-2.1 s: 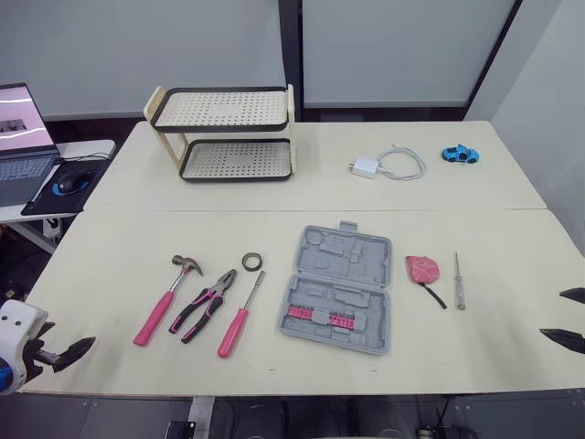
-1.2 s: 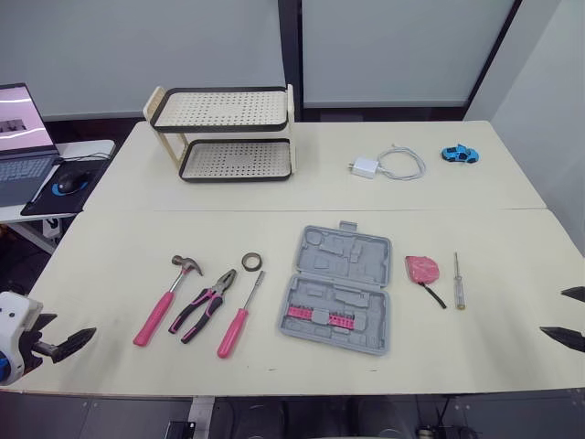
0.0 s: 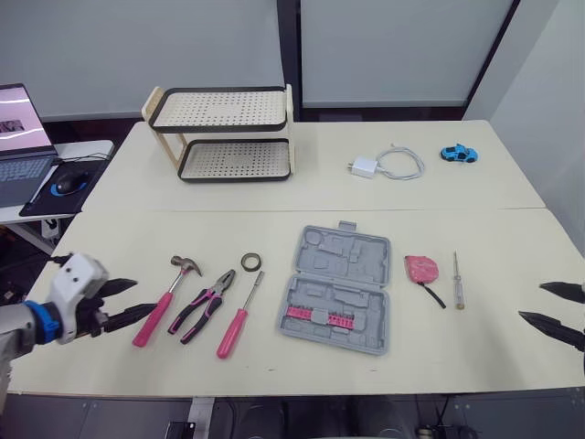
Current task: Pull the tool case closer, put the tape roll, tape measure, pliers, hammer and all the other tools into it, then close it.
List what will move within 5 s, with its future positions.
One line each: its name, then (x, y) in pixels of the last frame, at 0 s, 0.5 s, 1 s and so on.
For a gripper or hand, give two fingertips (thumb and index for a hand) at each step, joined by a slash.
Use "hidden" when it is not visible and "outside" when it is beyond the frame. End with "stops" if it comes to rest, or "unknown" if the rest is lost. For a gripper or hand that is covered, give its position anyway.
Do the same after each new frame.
gray plastic tool case: (339, 289) (339, 289) (339, 289) (339, 289) (339, 289) (338, 294) (336, 299) (336, 304) (336, 310) (336, 313) (336, 316)
left gripper: (138, 283)/(158, 305) (241, 281)/(243, 284) (283, 272)/(286, 274) (288, 272)/(290, 274) (298, 269)/(301, 272) (295, 276)/(298, 278) (293, 283)/(296, 285) (292, 291)/(294, 293) (291, 298)/(293, 301) (290, 302)/(292, 305) (289, 305)/(291, 307)
right gripper: (538, 285)/(518, 312) (465, 294)/(463, 296) (413, 294)/(410, 296) (398, 290)/(395, 293) (389, 285)/(387, 287) (385, 289)/(382, 291) (381, 293)/(379, 294) (382, 296)/(379, 299) (382, 300)/(379, 303) (382, 303)/(379, 305) (381, 306)/(379, 308)
human hand: outside outside outside (13, 168)/(29, 170) (58, 171)/(80, 166) (56, 172)/(78, 168) (55, 173)/(77, 169) outside outside outside outside

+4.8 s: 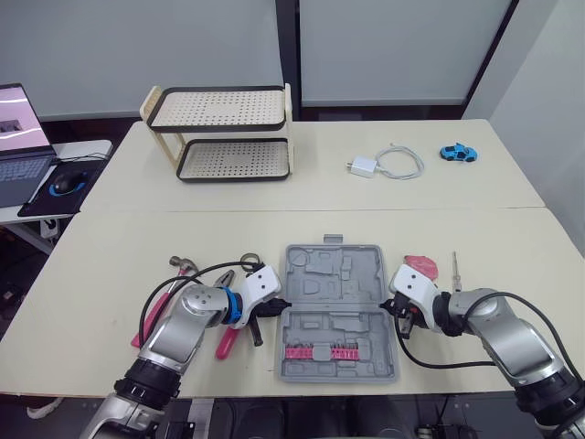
gray plastic tool case: (336, 314) (336, 318) (337, 327) (336, 336) (336, 339) (336, 342) (336, 345) stops
left gripper: (290, 303)/(292, 305) (289, 307)/(291, 310) (289, 315)/(291, 317) (288, 322)/(290, 325) (288, 325)/(289, 328) (287, 328)/(289, 331) (287, 331)/(289, 334) (286, 334)/(288, 337) (284, 336)/(287, 338) (285, 334)/(288, 337) (271, 327)/(274, 331)
right gripper: (381, 304)/(379, 305) (381, 309)/(378, 311) (382, 315)/(380, 317) (383, 325)/(380, 327) (383, 327)/(380, 329) (383, 330)/(380, 331) (383, 332)/(380, 334) (383, 337)/(380, 339) (384, 335)/(381, 337) (392, 333)/(390, 335) (409, 327)/(406, 330)

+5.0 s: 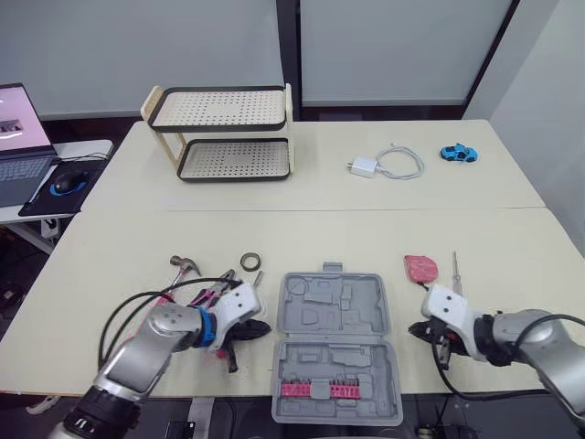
left gripper: (269, 327)/(271, 330) (173, 291)/(188, 291) (68, 303)/(107, 297) (128, 276)/(157, 295) (197, 263)/(206, 288) (243, 259)/(242, 282) (250, 254)/(249, 275) (252, 258)/(251, 268) stops
right gripper: (410, 327)/(408, 329) (480, 289)/(467, 301) (540, 285)/(507, 316) (456, 270)/(440, 312) (399, 266)/(388, 310) (377, 262)/(364, 304) (374, 265)/(360, 308) (374, 266)/(360, 309) (373, 266)/(360, 308) stops

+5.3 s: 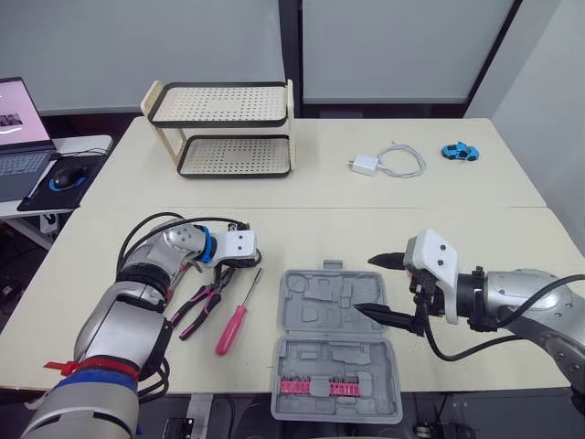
black tape roll: (251, 257) (267, 264) (284, 276) (292, 281) (296, 284) stops
left gripper: (256, 258)/(256, 262) (269, 267)/(271, 272) (287, 278)/(289, 284) (296, 283)/(298, 289) (301, 281)/(305, 291) (303, 271)/(307, 285) (305, 269)/(306, 280) (306, 278)/(307, 285) (300, 267)/(303, 274) (227, 277)/(239, 286) (111, 310)/(139, 323)
right gripper: (367, 262)/(353, 305) (368, 262)/(353, 308) (373, 267)/(357, 311) (376, 272)/(358, 313) (378, 275)/(360, 316) (379, 275)/(360, 316) (378, 273)/(359, 314) (378, 272)/(358, 313) (376, 265)/(358, 307) (421, 275)/(401, 316) (496, 299)/(474, 339)

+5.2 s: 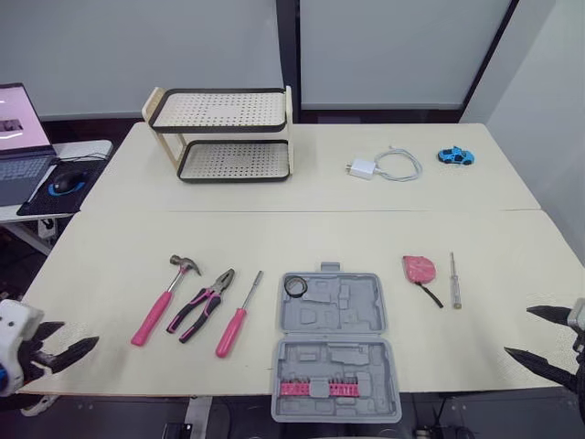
pink tape measure: (420, 270) (421, 271) (422, 272) (420, 271) (420, 271) (421, 272) (421, 274) (423, 311) (424, 338) (424, 349) (423, 358)
left gripper: (65, 324)/(100, 338) (138, 298)/(161, 326) (211, 272)/(223, 315) (277, 266)/(281, 313) (309, 264)/(309, 313) (312, 269)/(311, 318) (315, 273)/(313, 323) (311, 296)/(304, 349) (314, 310)/(304, 365) (317, 311)/(306, 367) (320, 311)/(308, 368)
right gripper: (526, 309)/(504, 348) (508, 300)/(483, 335) (491, 291)/(462, 322) (452, 284)/(429, 295) (428, 290)/(413, 294) (427, 289)/(417, 292) (425, 287)/(421, 291) (427, 327)/(423, 331) (426, 357)/(422, 362) (424, 370)/(419, 374) (424, 377)/(418, 382)

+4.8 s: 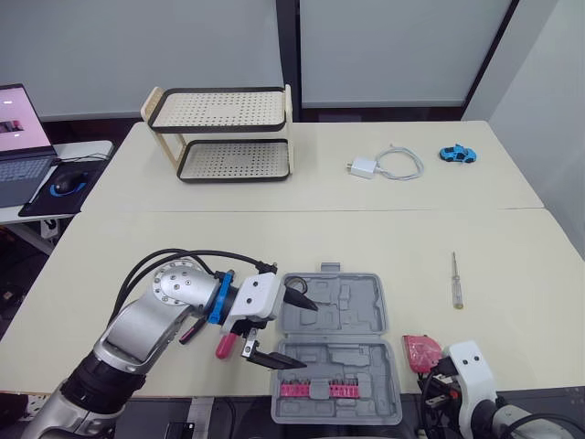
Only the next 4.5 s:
pink tape measure: (423, 355) (422, 360) (422, 360) (423, 361) (424, 362) (424, 362) (424, 361) (426, 354) (431, 344) (426, 322)
left gripper: (319, 310)/(307, 366) (321, 314)/(308, 371) (320, 320)/(307, 378) (317, 326)/(305, 386) (318, 335)/(305, 397) (317, 338)/(304, 401) (316, 339)/(303, 403) (316, 337)/(302, 400) (316, 331)/(304, 393) (308, 309)/(304, 366)
right gripper: (423, 375)/(418, 380) (426, 379)/(418, 384) (439, 367)/(423, 383) (447, 333)/(444, 381) (424, 332)/(437, 381) (418, 333)/(431, 381) (417, 336)/(429, 380) (421, 336)/(429, 372) (428, 330)/(430, 363) (425, 307)/(425, 341)

